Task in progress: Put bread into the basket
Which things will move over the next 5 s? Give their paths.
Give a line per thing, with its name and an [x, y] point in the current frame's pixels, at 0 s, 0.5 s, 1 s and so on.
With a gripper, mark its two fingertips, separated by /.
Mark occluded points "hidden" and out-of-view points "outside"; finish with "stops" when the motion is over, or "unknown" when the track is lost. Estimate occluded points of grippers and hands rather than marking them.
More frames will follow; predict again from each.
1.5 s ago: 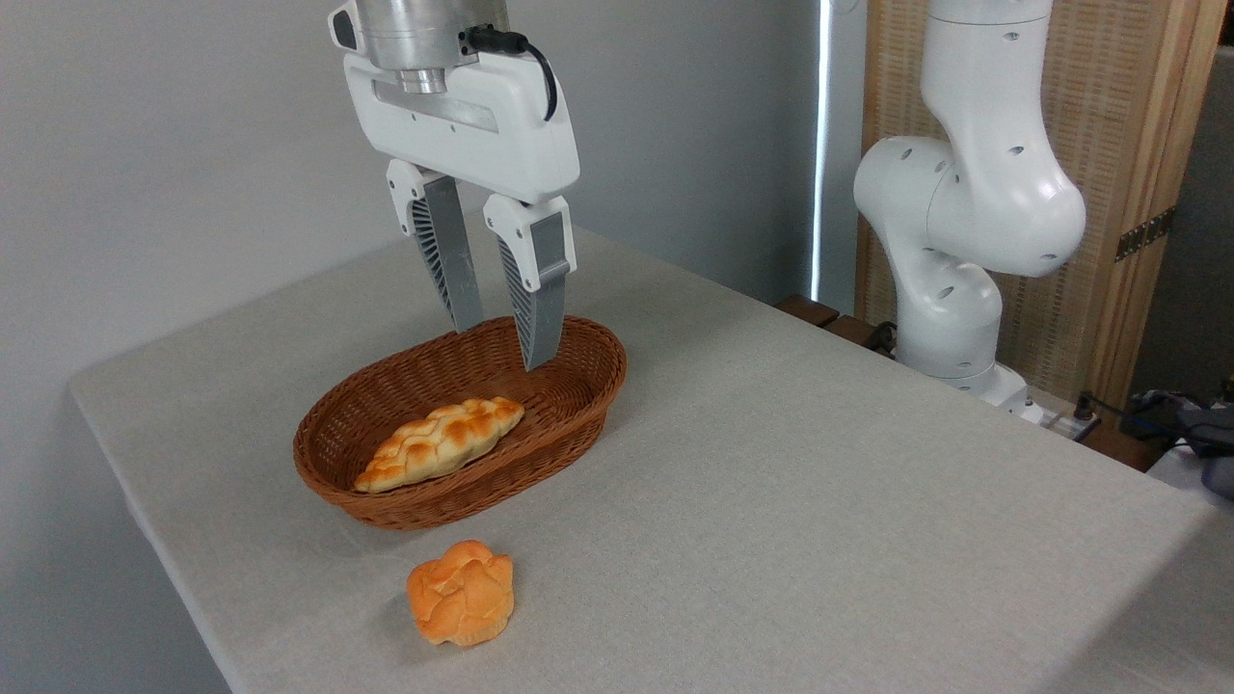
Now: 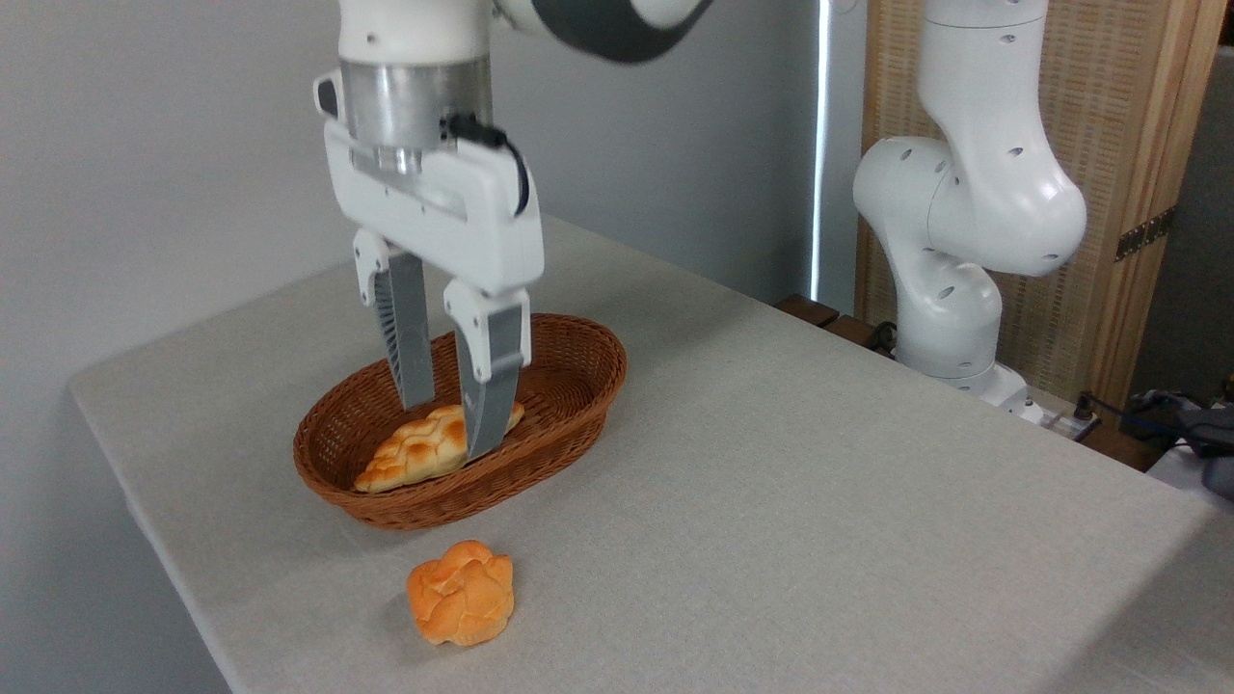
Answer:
round orange bread roll: [461, 592] [461, 592] [461, 592] [461, 592] [460, 592] [459, 593] [459, 594] [458, 594] [449, 576] [447, 460] [502, 371]
white gripper with grey fingers: [416, 403]/[482, 451] [431, 507]/[493, 560] [434, 534]/[494, 588] [432, 547]/[491, 602] [433, 554]/[490, 609] [435, 560]/[490, 615] [436, 565]/[489, 619] [438, 568]/[485, 617] [437, 553]/[471, 587] [437, 436]/[468, 465] [494, 352]/[516, 375]

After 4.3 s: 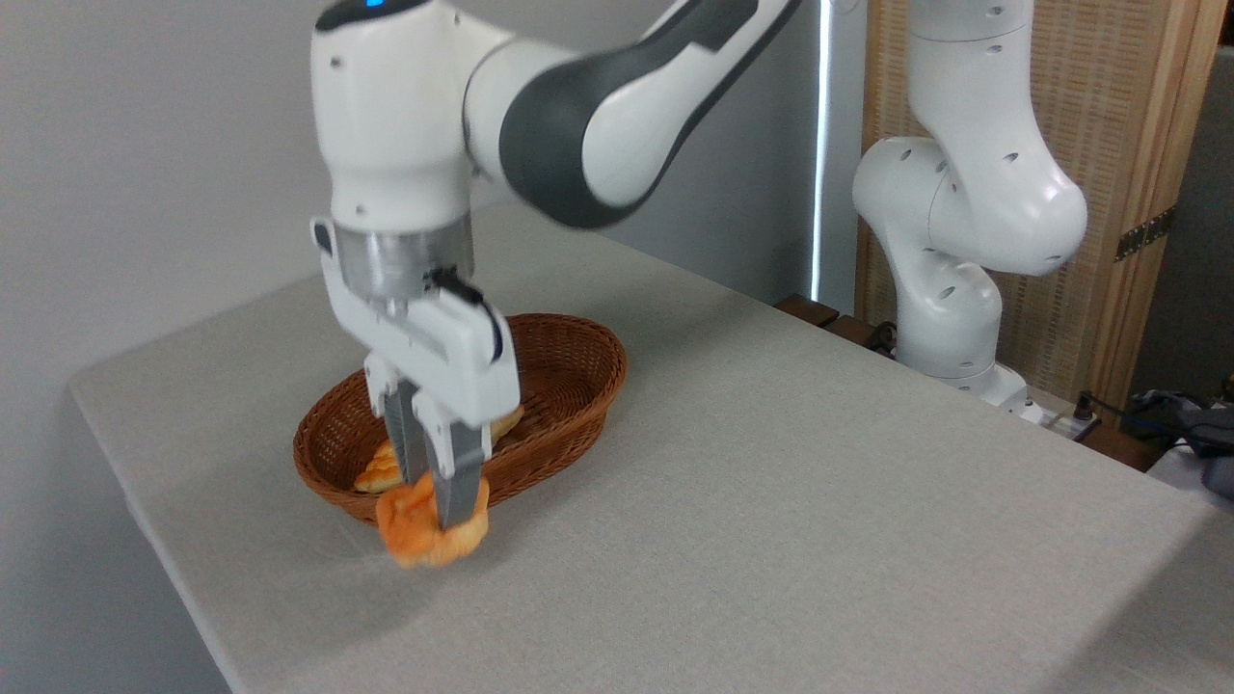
round orange bread roll: [432, 519] [469, 372] [553, 368] [542, 368] stops
white gripper with grey fingers: [422, 494]/[457, 524] [459, 351]/[484, 376] [548, 353]/[565, 374] [538, 354]/[555, 375] [527, 351]/[551, 382] [482, 333]/[519, 373] [447, 317]/[502, 359] [446, 321]/[514, 360] [453, 320]/[524, 358] [460, 310]/[530, 349] [470, 303]/[536, 347]

